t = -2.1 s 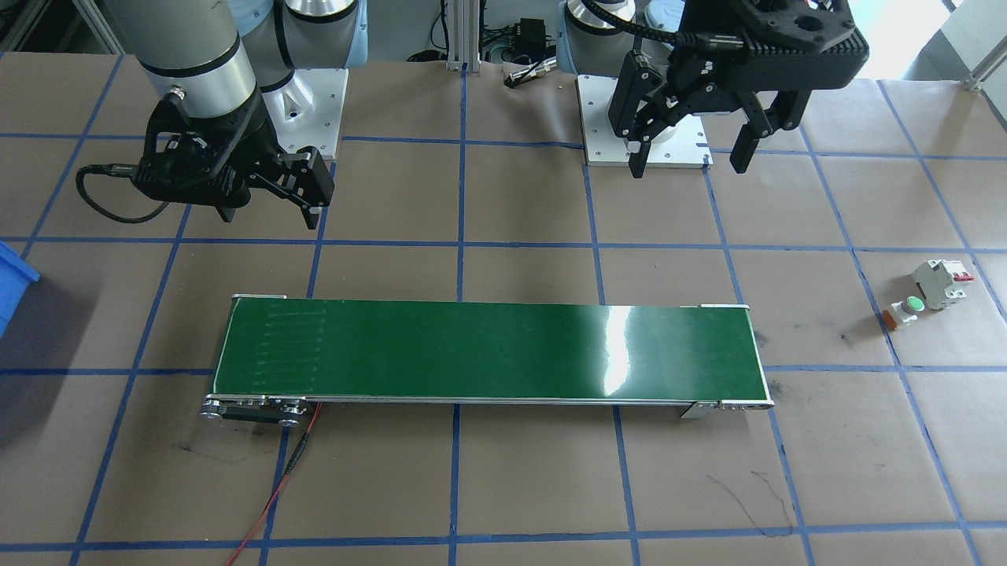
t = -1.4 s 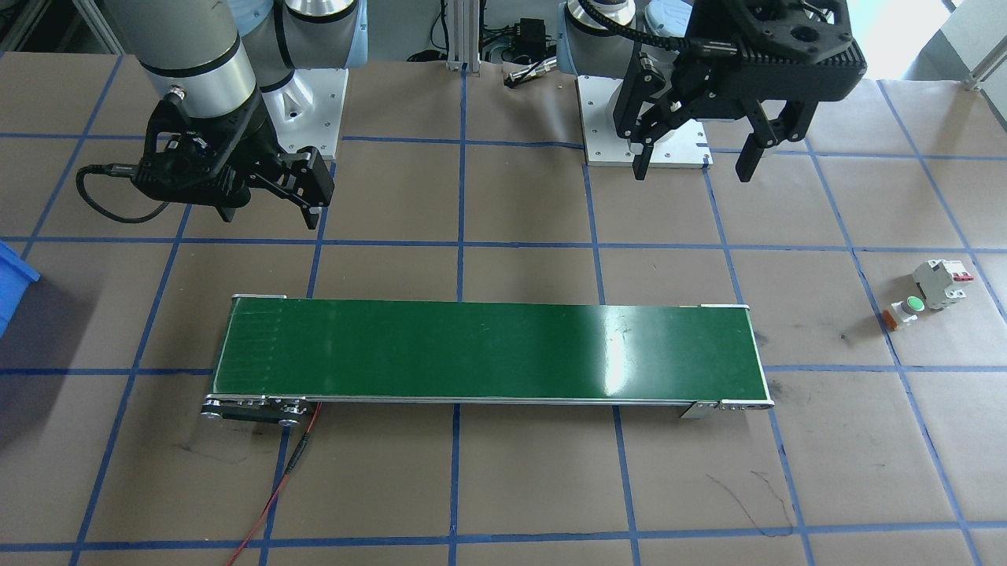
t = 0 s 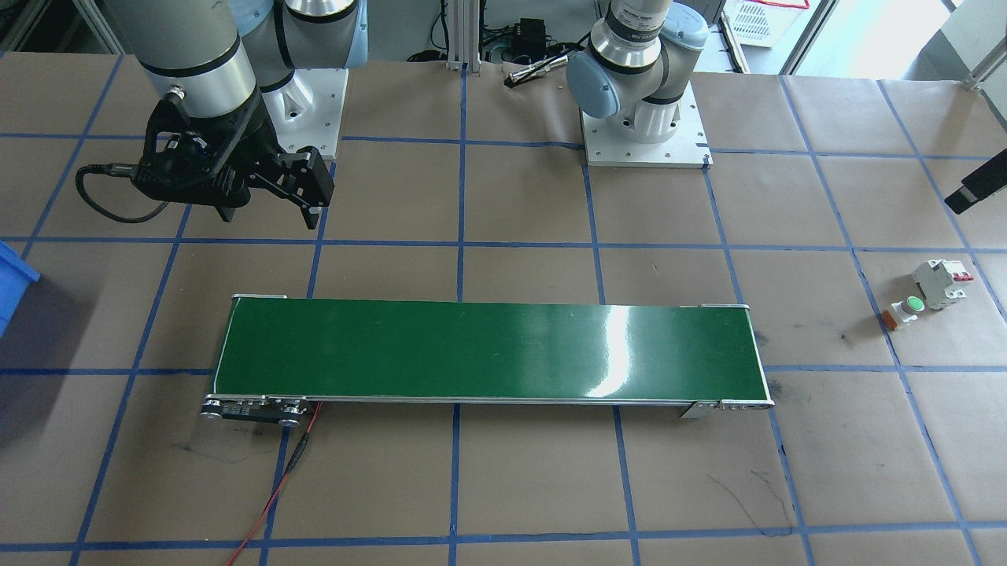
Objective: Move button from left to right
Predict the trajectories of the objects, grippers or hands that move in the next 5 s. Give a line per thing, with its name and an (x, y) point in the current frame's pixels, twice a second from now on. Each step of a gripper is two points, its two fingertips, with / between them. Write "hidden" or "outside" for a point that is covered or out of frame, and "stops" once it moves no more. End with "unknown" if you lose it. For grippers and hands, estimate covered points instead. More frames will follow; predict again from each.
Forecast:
green-capped push button: (902, 313) (902, 313) (902, 313) (902, 313) (902, 313) (902, 313) (901, 313) (901, 313) (900, 313) (891, 301) (879, 286)
robot's left gripper: outside/(958, 206) (1002, 225)/(953, 244) (990, 257)/(939, 273) (958, 275)/(911, 291) (948, 292)/(904, 307) (936, 309)/(894, 322) (930, 314)/(893, 324) (917, 316)/(895, 322) (906, 319)/(903, 319) (900, 308)/(899, 308) (901, 280)/(900, 281)

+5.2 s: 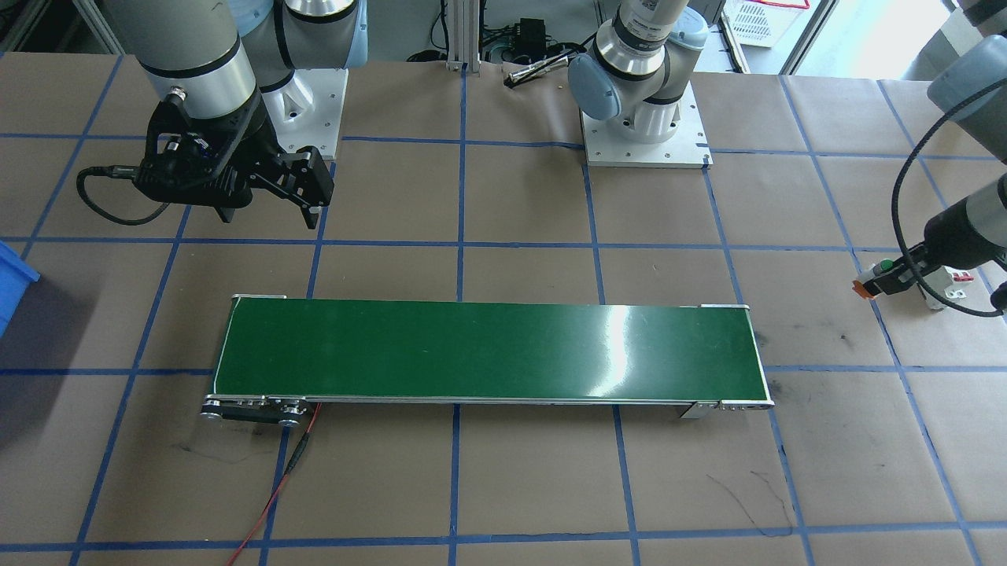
green-capped push button: (875, 280) (808, 293) (742, 306) (698, 317) (696, 325) (692, 332) (684, 335) (665, 336) (634, 336) (603, 335) (570, 334)
robot's left gripper: (887, 283)/(886, 283) (819, 295)/(819, 295) (734, 303)/(734, 303) (701, 322)/(701, 322) (700, 333)/(699, 341) (700, 332)/(699, 343) (703, 315)/(698, 361) (717, 312)/(712, 366) (727, 312)/(722, 366) (741, 294)/(712, 340) (774, 235)/(713, 271)
robot's right gripper: (313, 224)/(235, 218) (313, 224)/(235, 218) (313, 224)/(235, 218) (313, 224)/(235, 218) (313, 224)/(235, 218) (313, 224)/(235, 218) (313, 224)/(235, 218) (313, 224)/(235, 218) (313, 224)/(235, 218) (322, 233)/(248, 227) (339, 287)/(272, 281)

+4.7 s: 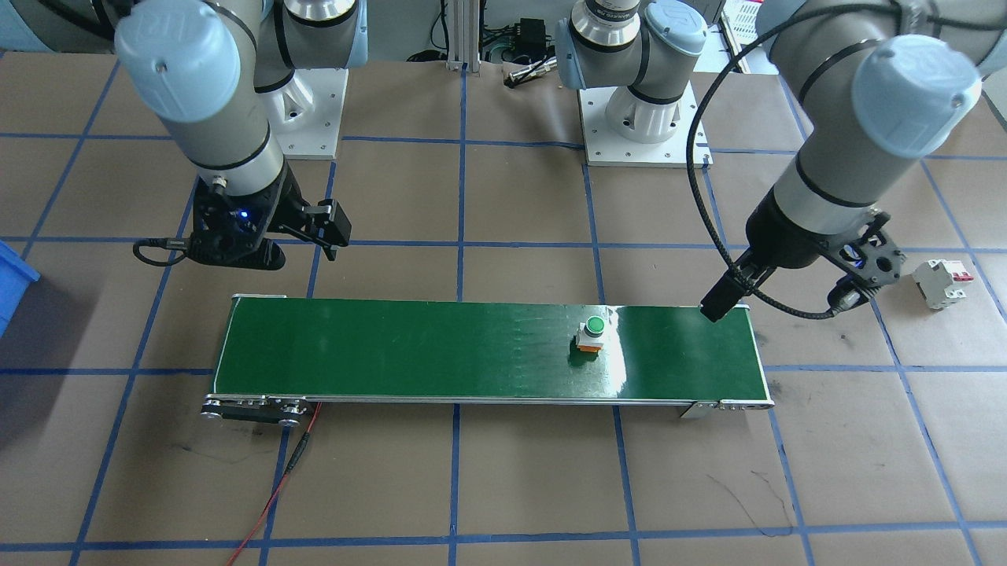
green-capped push button: (590, 335) (557, 334) (523, 333) (489, 332) (448, 332) (406, 332) (370, 331) (309, 330) (222, 331) (135, 332) hidden
robot's left gripper: (752, 277)/(710, 318) (766, 204)/(689, 235) (736, 158)/(650, 179) (726, 138)/(638, 153) (717, 140)/(630, 154) (691, 140)/(609, 150) stops
robot's right gripper: (332, 254)/(262, 248) (342, 305)/(276, 300) (360, 331)/(300, 328) (358, 329)/(303, 332) (358, 327)/(302, 331) (376, 324)/(320, 325) (392, 327)/(337, 325) (353, 335)/(338, 333) (315, 341)/(310, 341) (201, 345)/(194, 346) (35, 314)/(27, 316)

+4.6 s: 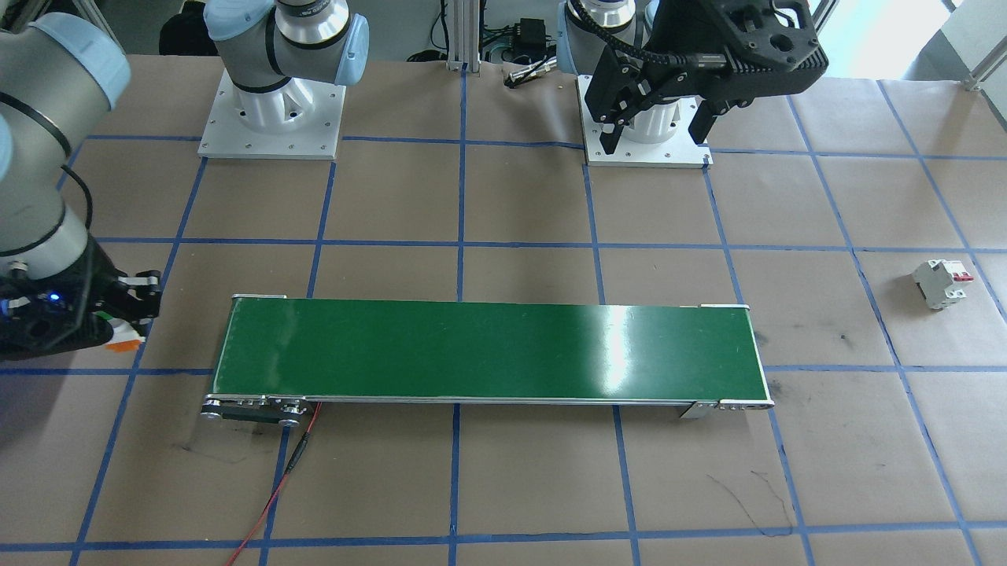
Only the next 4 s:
robot's right gripper: (174, 341)/(167, 342) (12, 309)/(4, 311) outside outside outside outside outside outside (110, 165)/(30, 195)

